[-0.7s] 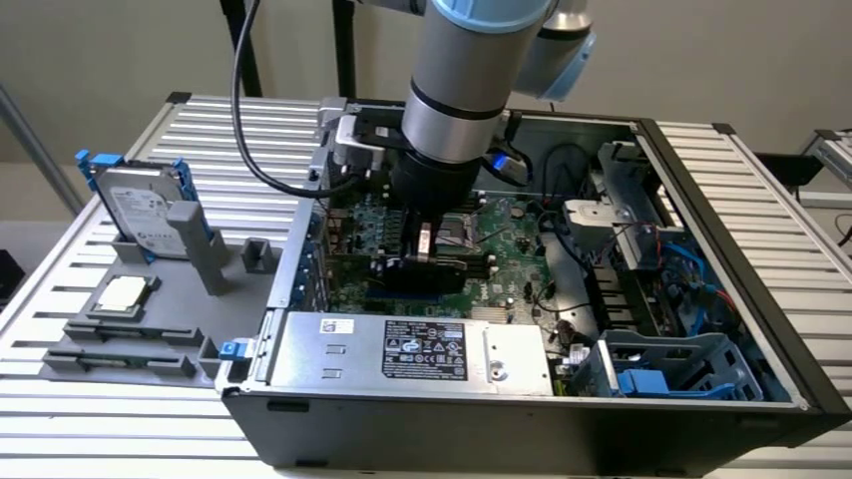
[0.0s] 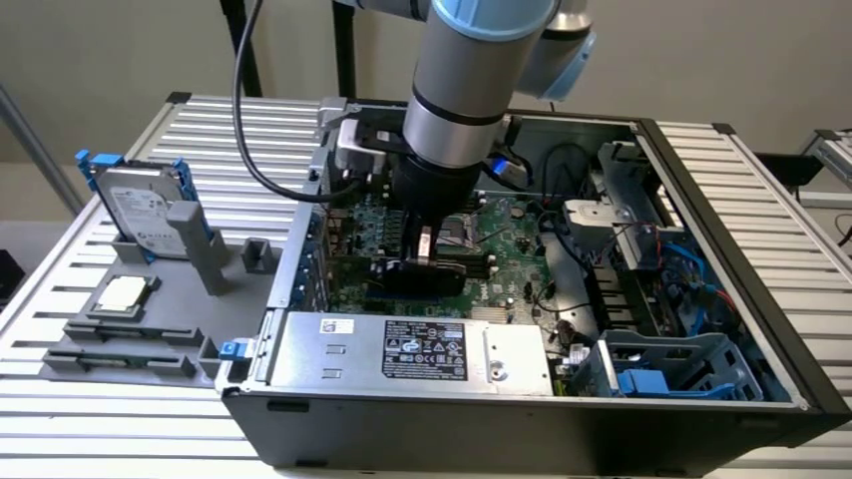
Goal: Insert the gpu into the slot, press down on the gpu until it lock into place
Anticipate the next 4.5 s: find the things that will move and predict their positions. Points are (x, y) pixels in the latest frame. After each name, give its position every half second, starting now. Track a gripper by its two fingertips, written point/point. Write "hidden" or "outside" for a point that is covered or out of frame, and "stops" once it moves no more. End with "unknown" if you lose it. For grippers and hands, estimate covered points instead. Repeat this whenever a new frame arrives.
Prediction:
gripper: (405, 262)/(405, 274) (405, 265)/(404, 276) (404, 264)/(404, 276) (405, 249)/(405, 266) (403, 238)/(402, 255) (394, 243)/(394, 247) (394, 249)/(394, 250) (393, 255)/(393, 255) (392, 257)/(392, 258) (394, 246)/(394, 246)

